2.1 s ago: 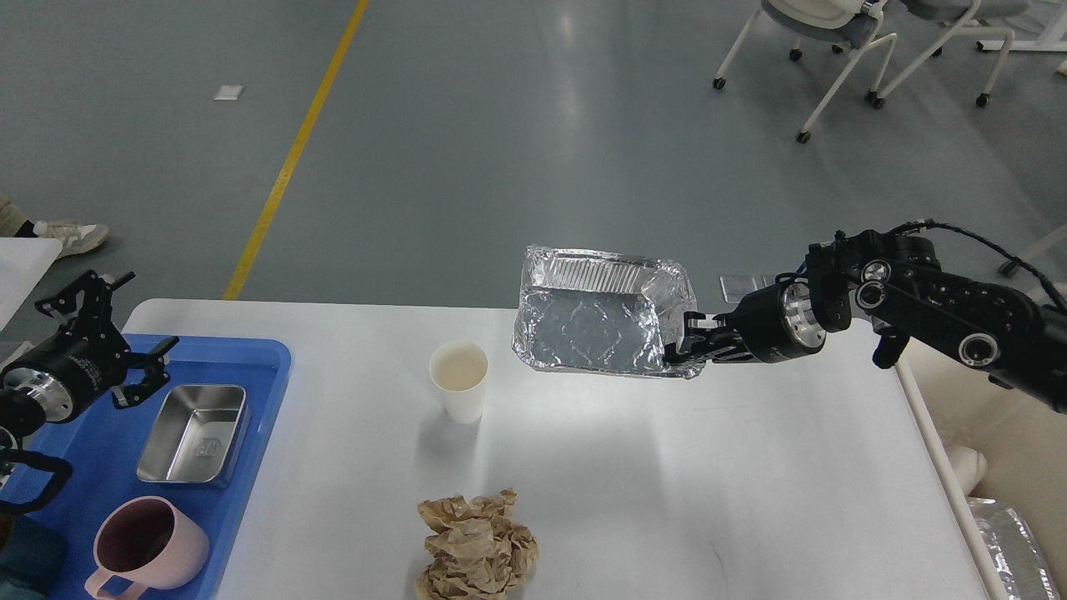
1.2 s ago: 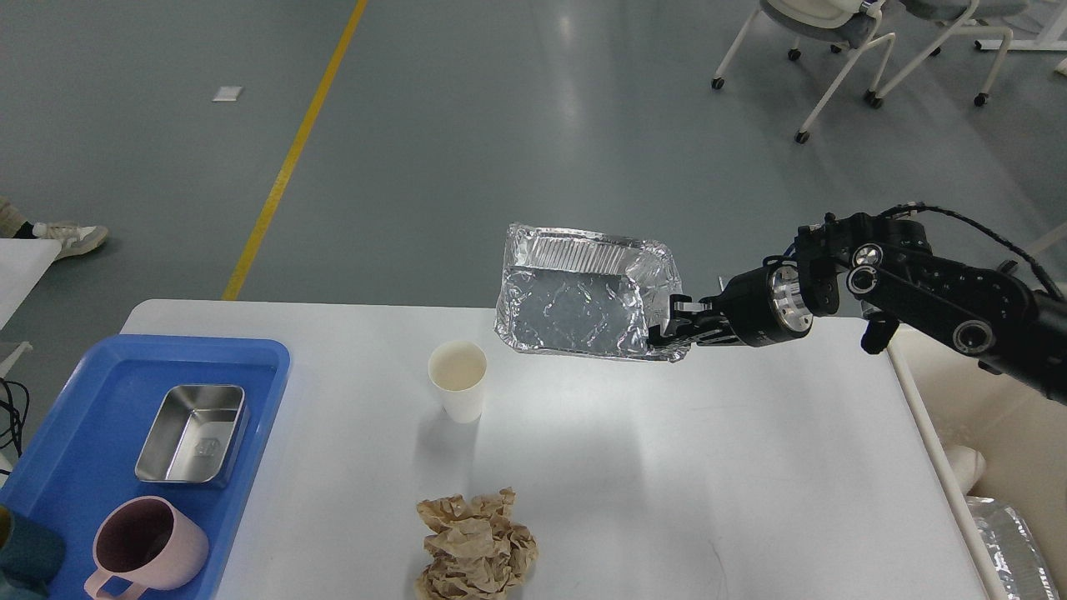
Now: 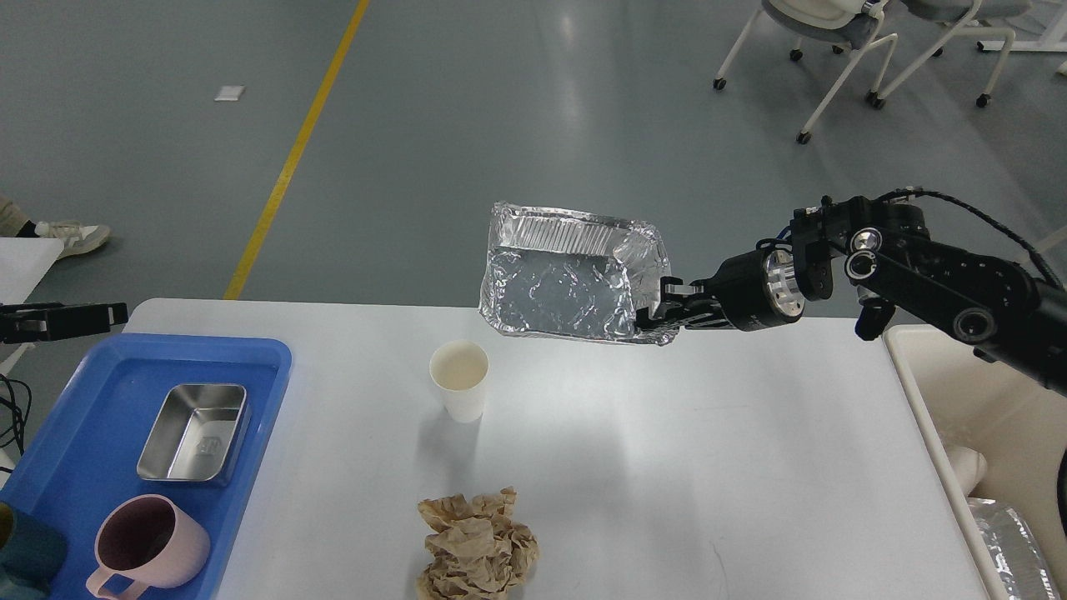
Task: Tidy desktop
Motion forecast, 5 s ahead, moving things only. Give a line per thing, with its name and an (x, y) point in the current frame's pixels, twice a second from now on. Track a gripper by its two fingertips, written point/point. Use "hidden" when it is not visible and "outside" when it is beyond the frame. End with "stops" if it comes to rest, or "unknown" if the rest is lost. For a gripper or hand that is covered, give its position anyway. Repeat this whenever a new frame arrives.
aluminium foil tray: (575, 277) (547, 278) (539, 276) (540, 272) (546, 273) (554, 274) (562, 276) (570, 283) (578, 305) stops
white paper cup: (460, 380) (460, 380) (460, 380) (460, 380) (449, 379) (434, 377) (375, 353) (255, 266) (170, 176) (324, 181) (462, 205)
robot's left gripper: (116, 308)/(46, 313) (232, 313)/(171, 289) (358, 322)/(315, 280) (429, 356)/(393, 309) (440, 374)/(410, 337) (409, 361)/(409, 361) (364, 343)/(363, 343) (221, 261)/(219, 260) (110, 180)/(108, 180) (256, 156)/(252, 154) (467, 169)/(464, 166)
robot's right gripper: (633, 318)/(633, 318) (599, 319)/(599, 319) (594, 320)/(594, 320) (595, 315)/(595, 315) (600, 309)/(600, 309) (610, 312)/(610, 312) (615, 319)/(615, 319) (626, 323)/(626, 323) (634, 342)/(634, 342) stops

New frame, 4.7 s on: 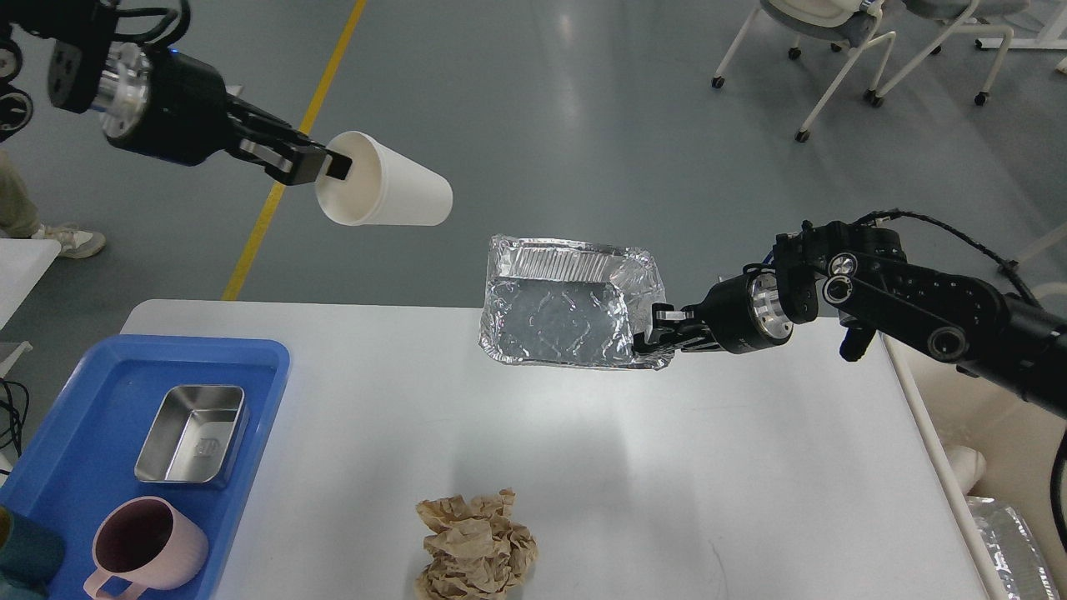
white paper cup: (383, 183) (500, 228) (583, 277) (605, 286) (595, 305) (595, 325) stops
robot's left gripper: (339, 161)/(335, 159) (507, 203)/(504, 199) (577, 249)/(574, 245) (605, 266)/(576, 233) (594, 227)/(544, 193) (412, 105)/(356, 109) (199, 121)/(154, 163) (147, 192)/(109, 242) (126, 294)/(93, 352) (133, 309)/(103, 368) (247, 364)/(189, 368)

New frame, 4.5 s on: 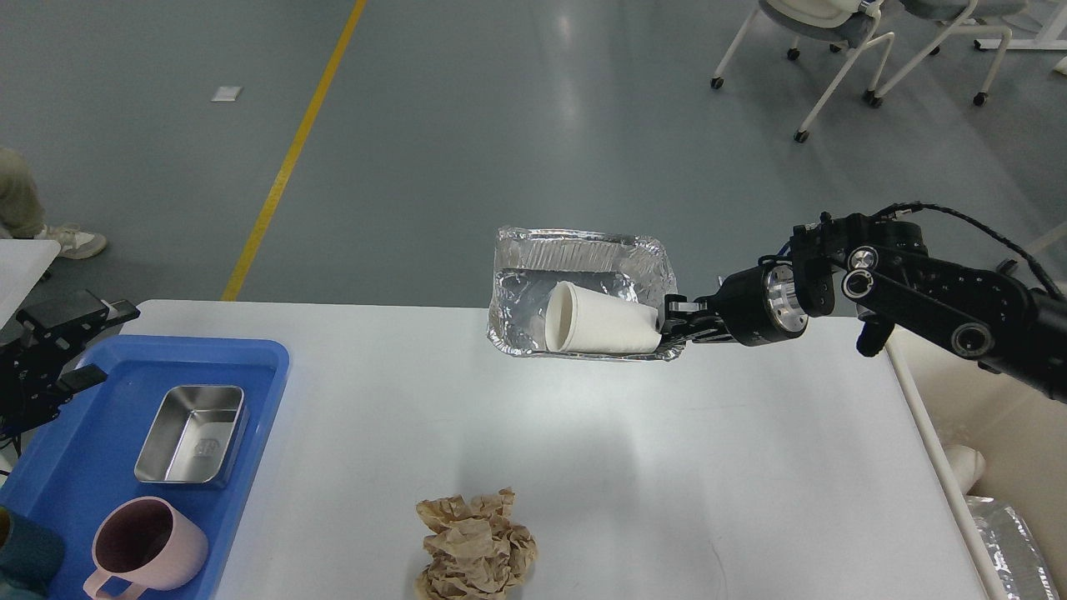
crumpled brown paper: (477, 547) (477, 547) (477, 547) (477, 547) (478, 551) (466, 558) (429, 517) (336, 430) (345, 256) (442, 150) (559, 206)
robot's left gripper: (134, 309)/(102, 367) (260, 365)/(203, 365) (398, 422)/(362, 376) (472, 510)/(452, 448) (495, 558)/(480, 492) (483, 555)/(478, 533) (440, 513)/(440, 513) (342, 424)/(342, 424) (283, 212)/(282, 212) (430, 108)/(428, 107) (580, 198)/(577, 195)

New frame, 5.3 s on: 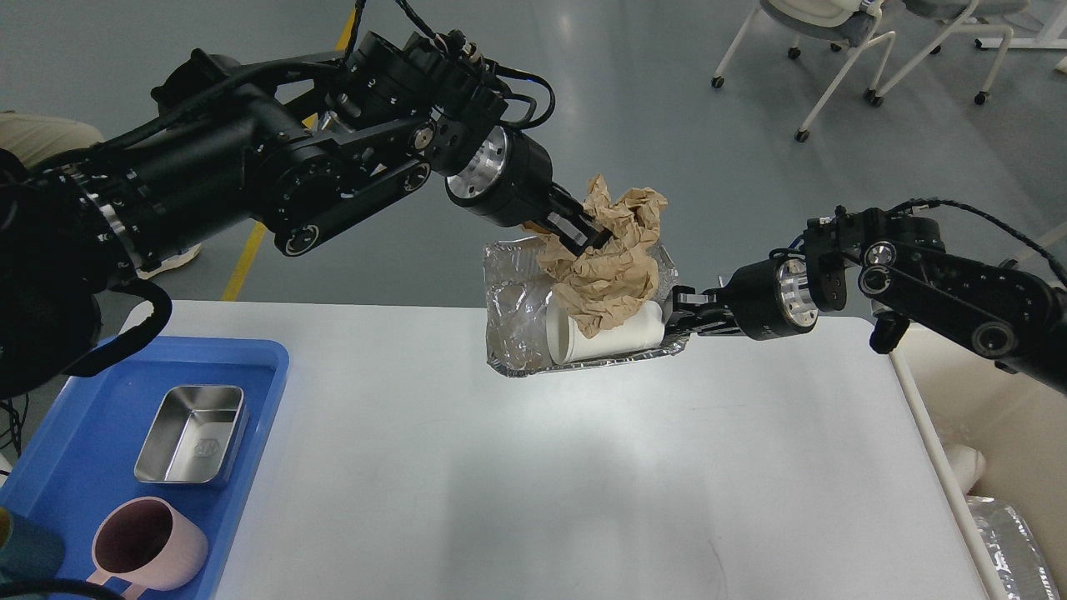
aluminium foil tray: (582, 305) (590, 313) (600, 310) (610, 307) (612, 306) (619, 304) (634, 300) (674, 293) (765, 288) (866, 282) (980, 319)
white paper cup: (603, 328) (607, 334) (610, 333) (614, 332) (615, 331) (622, 330) (636, 327) (672, 319) (761, 314) (858, 306) (975, 336)
crumpled brown paper: (607, 258) (612, 266) (622, 265) (632, 263) (630, 263) (637, 263) (651, 258) (697, 251) (797, 248) (908, 245) (1030, 290)
robot's left gripper: (614, 239)/(602, 227) (629, 249)/(580, 209) (616, 229)/(564, 196) (545, 154)/(490, 146) (337, 115)/(300, 158) (189, 85)/(195, 148) (119, 178)/(161, 241) (153, 211)/(205, 269) (160, 214)/(213, 271) stops
robot's right gripper: (645, 323)/(645, 323) (647, 322)/(647, 322) (658, 320)/(658, 320) (669, 324)/(669, 324) (671, 325)/(671, 325) (676, 324)/(676, 324) (690, 325)/(690, 325) (722, 327)/(722, 327) (808, 333)/(808, 333) (911, 340)/(911, 340) (1036, 387)/(1036, 387)

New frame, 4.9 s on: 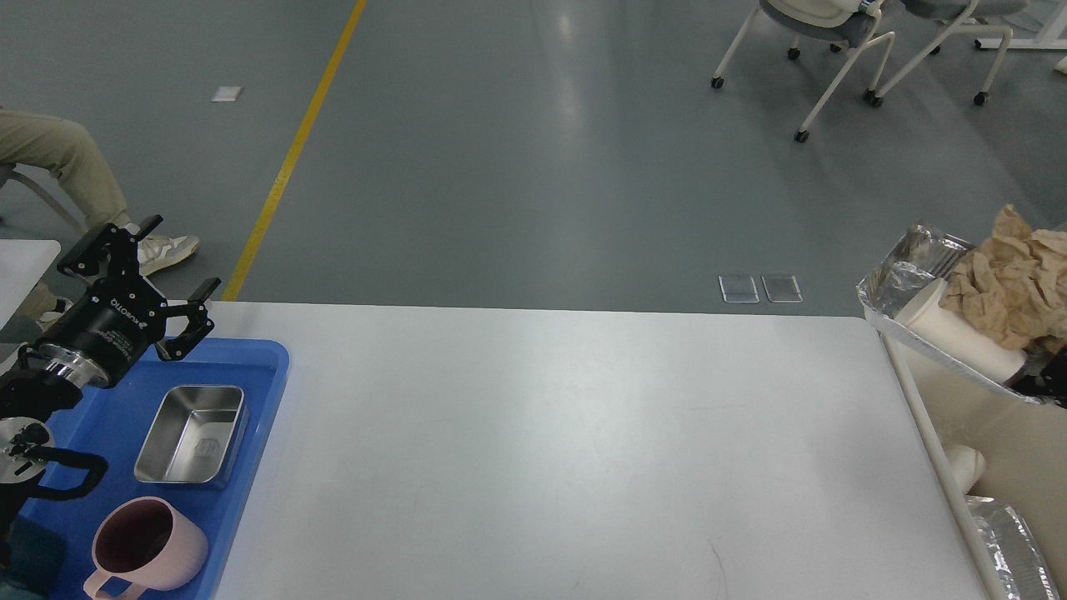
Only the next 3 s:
aluminium foil tray: (962, 313) (1046, 363) (1060, 433) (1030, 536) (1031, 547) (1034, 553) hidden
white paper cup: (959, 330) (1041, 380) (1065, 425) hidden hidden hidden hidden
crumpled brown paper: (1017, 283) (1065, 312) hidden (1033, 555) (1032, 562) (1037, 567) hidden
robot's right gripper: (1017, 382)/(1017, 382) outside outside outside (959, 338)/(976, 401) (701, 221)/(686, 282) (715, 188)/(665, 235)

